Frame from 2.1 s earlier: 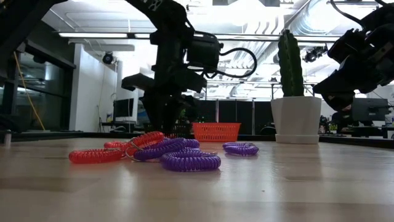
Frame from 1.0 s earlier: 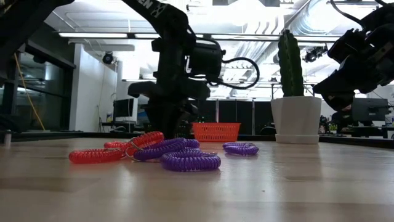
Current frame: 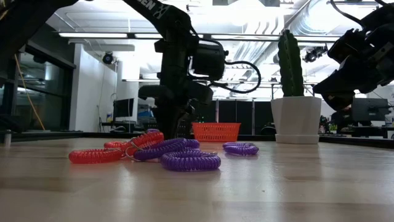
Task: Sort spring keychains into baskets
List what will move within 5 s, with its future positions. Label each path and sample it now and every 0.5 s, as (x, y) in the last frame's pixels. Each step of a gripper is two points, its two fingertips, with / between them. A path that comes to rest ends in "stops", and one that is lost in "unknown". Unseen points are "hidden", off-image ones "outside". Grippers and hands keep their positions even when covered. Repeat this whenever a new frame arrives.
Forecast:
purple spring keychain: (157, 134) (175, 121) (194, 109) (212, 96) (212, 112) (214, 127) (218, 137) stops
left gripper: (167, 141)/(171, 141) (183, 125)/(186, 124) (199, 109)/(201, 108) (214, 93)/(217, 92) (213, 107)/(216, 106) (211, 113)/(218, 110) (206, 113)/(217, 108) (190, 108)/(199, 105) (175, 103)/(180, 101) (159, 104)/(163, 103) (143, 125)/(149, 124)

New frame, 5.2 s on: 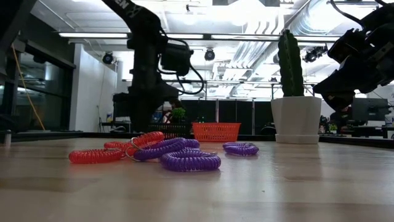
red spring keychain: hidden hidden hidden hidden hidden hidden hidden (157, 117) (163, 99) (155, 102) (159, 104)
left gripper: (137, 133)/(144, 132) (137, 138)/(147, 137) (137, 143)/(150, 141) (138, 144)/(149, 142) (143, 144)/(149, 143) (146, 143)/(149, 143) (148, 135)/(151, 134) (153, 115)/(156, 114) (158, 96)/(161, 95) (150, 100)/(153, 99) (155, 102)/(157, 102)

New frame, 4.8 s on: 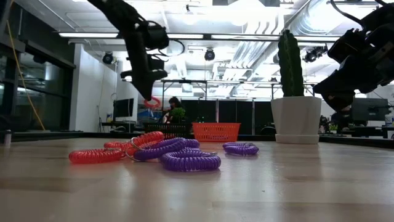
red spring keychain: (152, 103) (169, 107) hidden hidden hidden hidden hidden hidden hidden hidden hidden
left gripper: (148, 101)/(150, 101) (165, 104)/(167, 104) (158, 99)/(162, 98) (151, 93)/(156, 93) (145, 88)/(151, 87) (104, 107)/(111, 105) (101, 126)/(111, 125) (102, 134)/(113, 134) (103, 143)/(115, 142) (105, 149)/(118, 148) (113, 143)/(123, 142)

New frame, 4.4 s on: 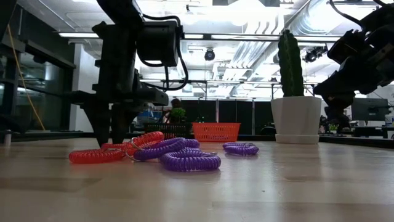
red spring keychain: (118, 148) (123, 143) (129, 138) (142, 126) (165, 101) (158, 102) hidden hidden hidden hidden hidden
left gripper: (103, 150)/(117, 149) (112, 144)/(122, 143) (120, 138)/(127, 138) (135, 125)/(139, 125) (159, 100)/(162, 99) (152, 102)/(155, 101) (151, 107)/(155, 106) (153, 113)/(159, 113) (155, 120)/(163, 119) (159, 111)/(166, 111) (165, 94)/(169, 93)

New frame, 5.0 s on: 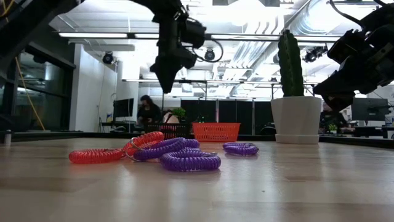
red spring keychain: hidden hidden hidden hidden hidden hidden hidden hidden (187, 139) (191, 112) (180, 103)
left gripper: (165, 94)/(169, 93) (167, 107)/(170, 105) (168, 119)/(171, 118) (170, 130)/(172, 128) (172, 141)/(174, 138) (173, 147)/(176, 145) (174, 148)/(176, 147) (175, 150)/(177, 148) (179, 140)/(182, 139) (182, 110)/(185, 110) (173, 102)/(176, 102)

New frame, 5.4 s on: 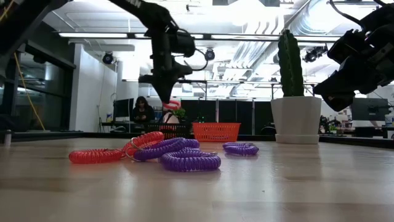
red spring keychain: (172, 105) (172, 112) (178, 115) hidden hidden hidden hidden hidden hidden hidden hidden
left gripper: (164, 104)/(167, 103) (167, 111)/(169, 110) (172, 115)/(174, 114) (169, 115)/(175, 115) (190, 102)/(194, 100) (207, 92)/(211, 91) (221, 108)/(225, 106) (229, 123)/(234, 121) (228, 138)/(235, 135) (227, 152)/(236, 149) (227, 152)/(232, 150)

